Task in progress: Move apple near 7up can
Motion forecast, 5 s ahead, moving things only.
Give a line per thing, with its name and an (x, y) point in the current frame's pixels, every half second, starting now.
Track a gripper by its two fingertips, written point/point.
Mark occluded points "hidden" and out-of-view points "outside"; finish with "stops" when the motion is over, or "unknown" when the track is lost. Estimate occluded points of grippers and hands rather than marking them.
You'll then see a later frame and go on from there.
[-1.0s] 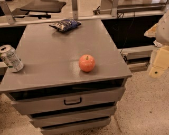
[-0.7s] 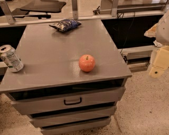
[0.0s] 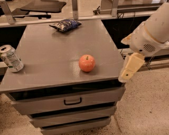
red apple: (87, 63) (87, 63) (87, 63) (88, 62) (90, 58) (92, 54) (92, 53) (85, 52) (65, 48) (49, 47) (38, 50)
robot gripper with yellow fingers: (122, 80)/(122, 42) (108, 79)/(111, 44) (95, 79)/(100, 46) (86, 76)/(92, 48) (86, 69)/(91, 47) (86, 63)/(91, 47) (86, 61)/(90, 47) (79, 59)/(83, 46) (59, 55)/(63, 42) (44, 54)/(48, 41) (33, 57)/(36, 44)

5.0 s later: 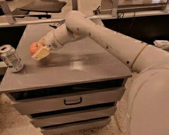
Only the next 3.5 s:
red apple: (38, 50) (34, 52) (30, 54) (30, 56) (30, 57) (30, 58) stops
robot gripper with yellow fingers: (33, 57)/(36, 44) (30, 59)/(33, 46) (27, 62)/(29, 48) (27, 63)/(29, 49) (28, 66)/(30, 48) (30, 69)/(31, 46) (30, 70)/(31, 45) (44, 64)/(47, 34)

